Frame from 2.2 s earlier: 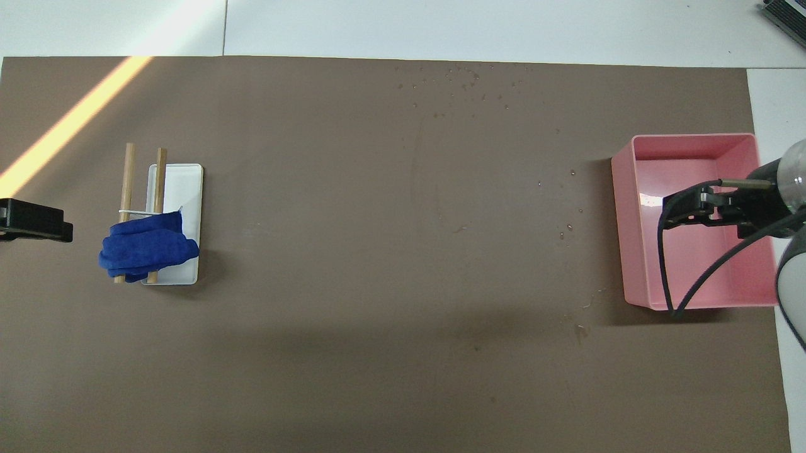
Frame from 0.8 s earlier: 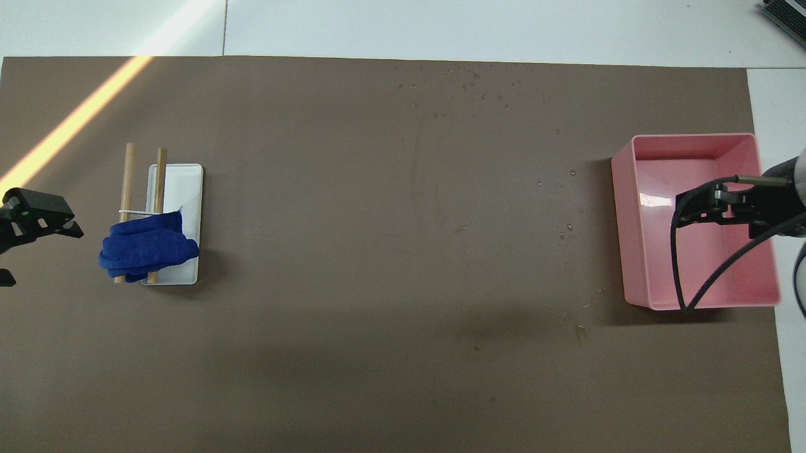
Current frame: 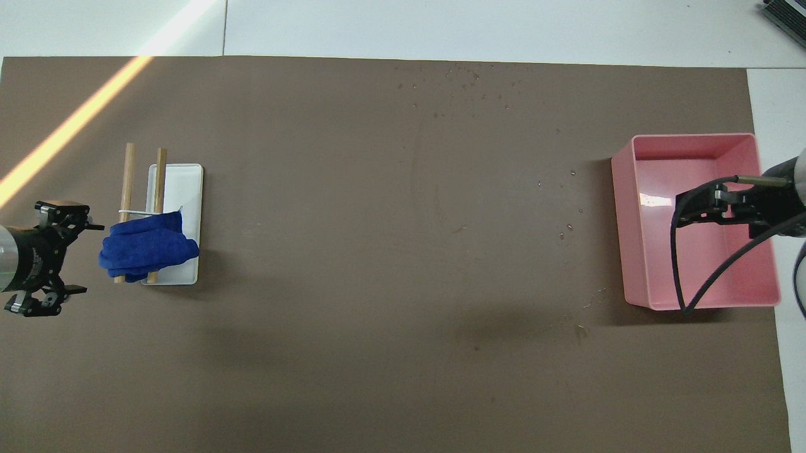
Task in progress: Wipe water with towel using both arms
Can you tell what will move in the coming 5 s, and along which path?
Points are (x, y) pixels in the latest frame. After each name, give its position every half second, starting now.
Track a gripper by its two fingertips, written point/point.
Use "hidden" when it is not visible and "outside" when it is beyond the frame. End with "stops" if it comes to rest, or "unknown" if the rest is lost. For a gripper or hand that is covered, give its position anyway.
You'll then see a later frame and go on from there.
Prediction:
blue towel: (147, 247) (147, 247) (152, 246) (158, 245) (182, 243) (227, 236) (365, 258) (404, 261) (426, 262) (439, 246) (442, 239)
robot's left gripper: (94, 227)/(77, 285) (115, 220)/(119, 272) (121, 220)/(128, 264) (132, 235)/(134, 248) (149, 237)/(148, 250) (209, 226)/(211, 241) (344, 259)/(351, 275) (375, 265)/(385, 281) (409, 274)/(419, 290) (412, 251)/(423, 266) (425, 232)/(436, 248)
robot's right gripper: (750, 231)/(679, 220) (750, 231)/(679, 220) (750, 231)/(679, 220) (750, 231)/(679, 220) (750, 231)/(679, 220) (750, 231)/(679, 220) (740, 229)/(669, 219) (679, 230)/(614, 205) (568, 251)/(525, 198) (514, 271)/(486, 202) (460, 281)/(436, 213)

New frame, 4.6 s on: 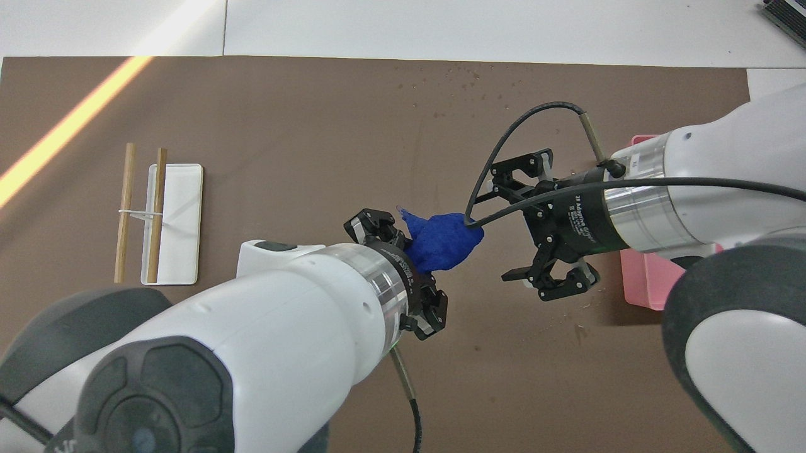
blue towel: (441, 240) (443, 238) (442, 237) (439, 227) (442, 193) (461, 138) (468, 98) (454, 130) (449, 159) (451, 215) (456, 271)
robot's left gripper: (416, 245)/(426, 261) (427, 230)/(439, 247) (430, 230)/(441, 247) (421, 218)/(444, 250) (349, 184)/(397, 243) (262, 179)/(303, 234) (184, 172)/(206, 236) (136, 195)/(120, 260) (80, 232)/(31, 287) (70, 238)/(10, 283) (85, 238)/(23, 280)
robot's right gripper: (504, 273)/(477, 204) (453, 274)/(432, 214) (438, 243)/(433, 228) (439, 229)/(436, 218) (452, 178)/(450, 166) (471, 116)/(469, 106) (480, 72)/(478, 63) (461, 119)/(459, 112) (458, 176)/(455, 170) (467, 239)/(463, 233) (474, 306)/(470, 301)

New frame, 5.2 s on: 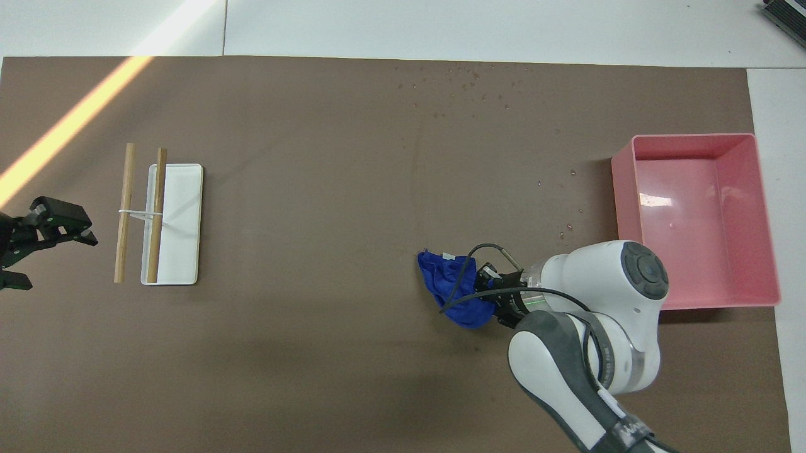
blue towel: (457, 288) (555, 283) (672, 261) (723, 241) (700, 259) (674, 264) stops
robot's left gripper: (87, 238)/(25, 280) (66, 229)/(1, 259) (68, 222)/outside (73, 224)/(2, 237) (78, 224)/(7, 236) (92, 224)/(21, 233) (95, 224)/(26, 230) (101, 223)/(32, 228) stops
robot's right gripper: (479, 307)/(474, 301) (571, 265)/(565, 258) (698, 241)/(690, 236) (751, 228)/(742, 225) (714, 247)/(706, 244) (715, 252)/(685, 242) (714, 241)/(660, 231) (743, 216)/(679, 202) (795, 215)/(722, 200) (788, 229)/(716, 215) (788, 222)/(717, 208)

